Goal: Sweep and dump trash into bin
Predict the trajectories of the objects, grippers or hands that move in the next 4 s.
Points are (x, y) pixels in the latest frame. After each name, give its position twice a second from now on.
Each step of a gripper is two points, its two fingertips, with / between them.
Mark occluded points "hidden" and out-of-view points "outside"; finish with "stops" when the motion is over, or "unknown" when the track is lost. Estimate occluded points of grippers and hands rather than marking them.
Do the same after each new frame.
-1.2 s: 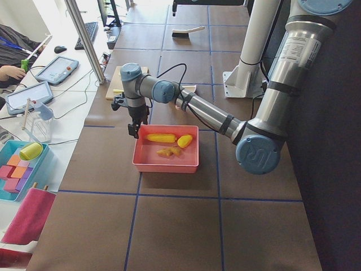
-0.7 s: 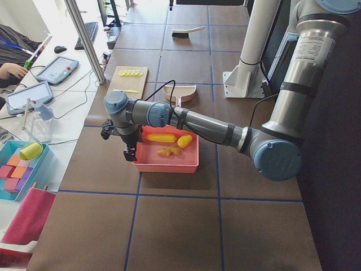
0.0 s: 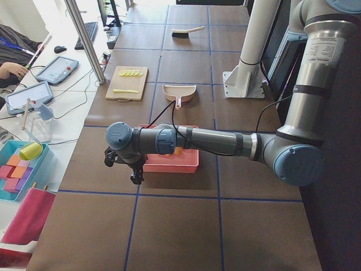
white reacher stick with green handle: (37, 52) (37, 51) (38, 50) (38, 50) (39, 48) (41, 46) stops
robot's left gripper: (142, 178)/(146, 159) (150, 194)/(153, 173) (150, 204)/(153, 183) (152, 205)/(155, 184) (160, 208)/(163, 187) stops

